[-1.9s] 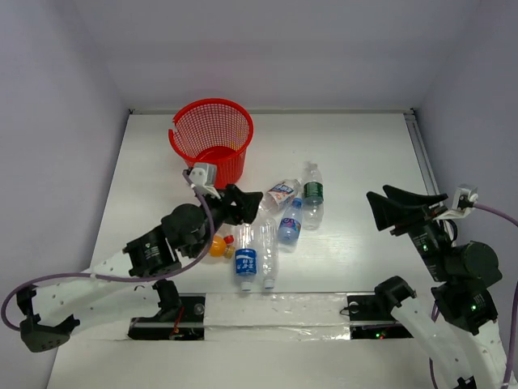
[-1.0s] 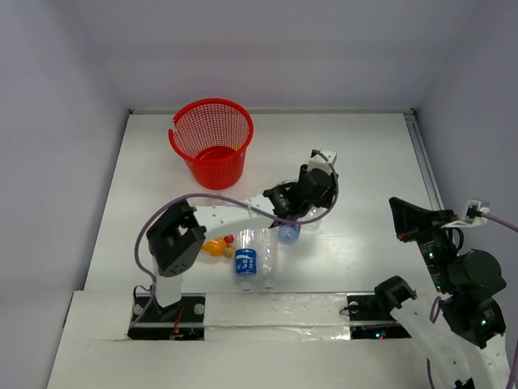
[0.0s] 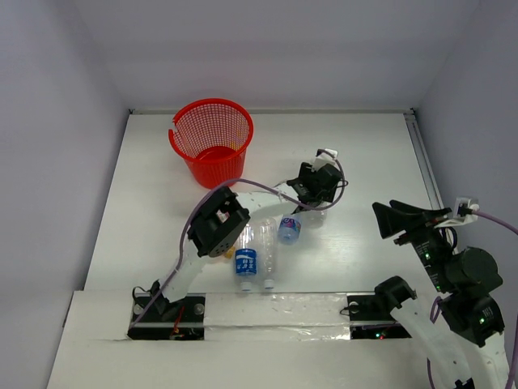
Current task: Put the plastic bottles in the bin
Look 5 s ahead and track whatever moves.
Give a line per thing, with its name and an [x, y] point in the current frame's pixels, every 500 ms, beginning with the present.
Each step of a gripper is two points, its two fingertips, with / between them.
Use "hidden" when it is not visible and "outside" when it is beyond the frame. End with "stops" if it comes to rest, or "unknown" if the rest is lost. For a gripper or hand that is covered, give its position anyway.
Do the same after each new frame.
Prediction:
green-label bottle: [316, 194] [322, 193] [322, 185] [277, 112] [222, 87] [199, 99] [212, 131] [220, 148] stops
small blue-capped bottle: [291, 222] [291, 222] [291, 222] [291, 222] [291, 222] [291, 222] [291, 222] [298, 219] [306, 192] [288, 162] [256, 155]
left gripper: [302, 173]/[333, 188] [311, 172]/[338, 186] [310, 172]/[337, 185] [263, 105]/[289, 114] [208, 85]/[231, 85] [186, 97]/[207, 92] [176, 112]/[209, 102] [177, 104]/[211, 99] [184, 114]/[203, 115] [182, 146]/[194, 145] [184, 163]/[196, 162]
right gripper: [373, 203]/[391, 201] [370, 204]/[389, 201] [384, 207]/[399, 203] [342, 204]/[355, 217] [312, 208]/[331, 219] [293, 214]/[316, 221] [286, 216]/[306, 223] [292, 215]/[309, 222] [300, 190]/[315, 202] [282, 159]/[298, 171] [251, 144]/[270, 151]

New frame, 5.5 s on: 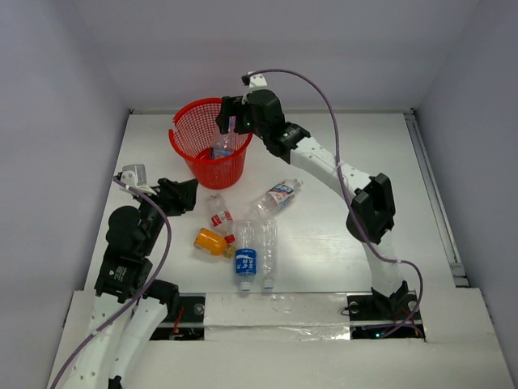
bottle with white, blue and orange label: [278, 197] [278, 197] [278, 197] [278, 197] [278, 194] [278, 188] [280, 168] [255, 128] [211, 110] [205, 117] [200, 124]
clear unlabelled bottle: [269, 252] [269, 252] [269, 252] [269, 252] [269, 252] [269, 252] [269, 252] [269, 252] [272, 249] [279, 240] [287, 230]
left gripper: [186, 182]/[197, 180] [200, 181]/[211, 181] [235, 187]/[247, 189] [261, 172]/[292, 172] [271, 176]/[306, 188] [271, 171]/[301, 182] [272, 151]/[299, 160] [248, 102]/[272, 110] [194, 78]/[217, 84] [187, 86]/[212, 88] [181, 94]/[206, 91]
right gripper: [219, 128]/[240, 130] [254, 163]/[269, 172] [289, 204]/[305, 221] [297, 228]/[316, 245] [296, 237]/[316, 253] [288, 244]/[312, 254] [276, 246]/[302, 252] [263, 237]/[289, 243] [262, 228]/[285, 234] [274, 218]/[293, 228] [285, 207]/[301, 223]

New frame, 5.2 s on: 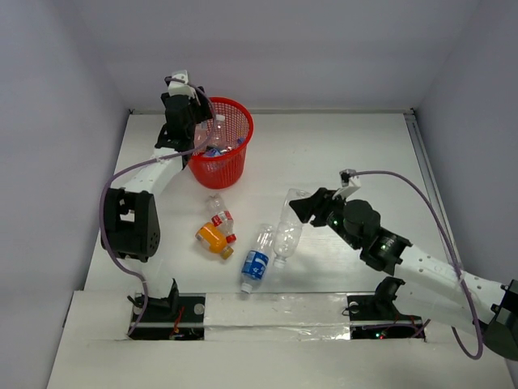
clear unlabelled bottle: [290, 226] [277, 190] [254, 138] [229, 126] [227, 135] [228, 138] stops
large blue-label bottle: [257, 258] [262, 259] [260, 258] [258, 257] [261, 259] [261, 259] [258, 257] [259, 258] [261, 259] [264, 251] [238, 228]
left gripper: [178, 97]/[204, 92] [162, 96]/[204, 90] [167, 106]/[198, 106] [163, 159]/[186, 160] [168, 165]/[191, 164] [173, 165]/[194, 164] [202, 170]/[216, 175] [243, 188]/[263, 206] [249, 205]/[279, 222] [255, 212]/[282, 223] [223, 196]/[246, 200]
right gripper: [290, 203]/[304, 220] [278, 167]/[292, 187] [252, 115]/[264, 135] [223, 99]/[242, 104] [216, 111]/[248, 106] [217, 111]/[249, 108] [245, 116]/[252, 139] [290, 170]/[301, 195] [301, 189]/[313, 213] [307, 200]/[319, 222] [290, 201]/[302, 220]

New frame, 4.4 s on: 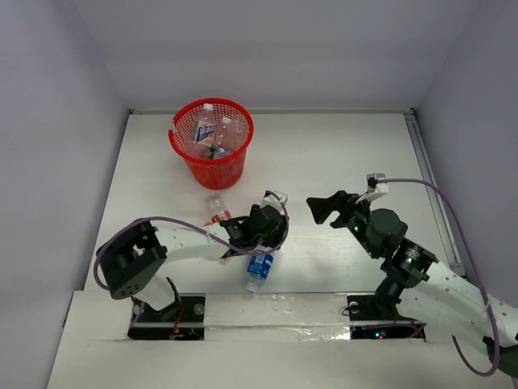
large blue-label bottle: [263, 258] [253, 234] [203, 215] [173, 204] [162, 193] [169, 171] [177, 145] [186, 119] [189, 124] [191, 140] [197, 141]
orange juice bottle: [214, 241] [214, 241] [214, 241] [214, 241] [212, 243] [214, 243] [217, 240] [219, 236] [238, 223] [255, 203] [255, 171]
left gripper: [255, 216]/[283, 229] [241, 202]/[266, 207] [181, 184]/[201, 183] [147, 175]/[165, 171] [133, 165]/[154, 160] [136, 143]/[164, 135] [141, 115]/[175, 106] [145, 87]/[186, 76] [158, 92]/[196, 87] [165, 104]/[202, 103] [150, 94]/[200, 80]
right gripper: [307, 199]/[319, 223] [299, 201]/[311, 221] [260, 204]/[273, 222] [210, 213]/[221, 240] [197, 223]/[202, 252] [200, 226]/[203, 252] [205, 223]/[205, 245] [211, 220]/[207, 237] [227, 210]/[232, 230] [240, 196]/[258, 218] [242, 161]/[256, 182]

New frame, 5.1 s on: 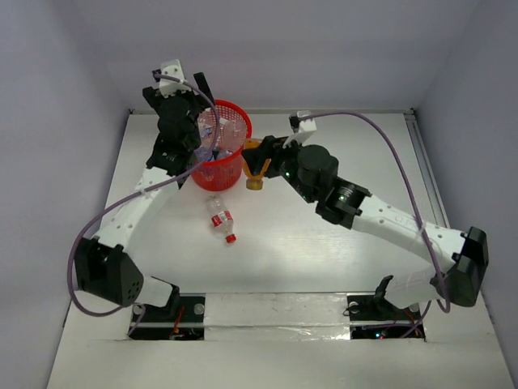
orange juice bottle: [255, 163] [242, 150] [229, 142] [216, 134] [217, 136] [217, 137] hidden hidden [217, 136] stops
small red-capped bottle: [220, 217] [220, 217] [220, 217] [220, 217] [220, 217] [228, 217] hidden hidden hidden [219, 134] [224, 138]
left gripper: [146, 91]/[200, 74] [157, 125]/[201, 111] [175, 165]/[211, 155] [193, 206]/[221, 199] [201, 211]/[227, 205] [214, 209]/[236, 205] [211, 163]/[239, 158] [199, 98]/[239, 88] [206, 108]/[240, 104] [207, 124]/[246, 120] [193, 106]/[250, 95]
right gripper: [242, 152]/[255, 173] [229, 139]/[243, 155] [218, 129]/[235, 141] [206, 120]/[226, 126] [222, 92]/[238, 114] [255, 134]/[271, 158] [286, 159]/[299, 176] [316, 166]/[323, 172] stops

